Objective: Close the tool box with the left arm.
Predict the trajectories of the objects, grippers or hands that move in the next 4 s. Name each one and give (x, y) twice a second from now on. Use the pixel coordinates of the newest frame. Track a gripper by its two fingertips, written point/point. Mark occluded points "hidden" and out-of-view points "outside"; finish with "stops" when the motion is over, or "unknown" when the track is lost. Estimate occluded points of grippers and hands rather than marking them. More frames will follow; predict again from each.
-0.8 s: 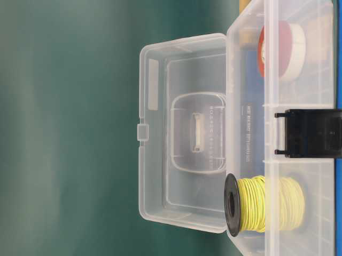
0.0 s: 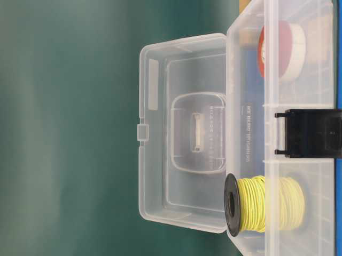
clear plastic toolbox lid: (183, 133) (183, 133) (183, 133) (183, 133) (176, 133) (168, 133) (192, 132) (226, 131) (226, 131)
black robot gripper: outside outside outside (149, 162)/(147, 159) (141, 164)/(137, 161) (128, 166)/(123, 161) (136, 187)/(130, 175) (141, 217)/(135, 200) (105, 237)/(100, 230)

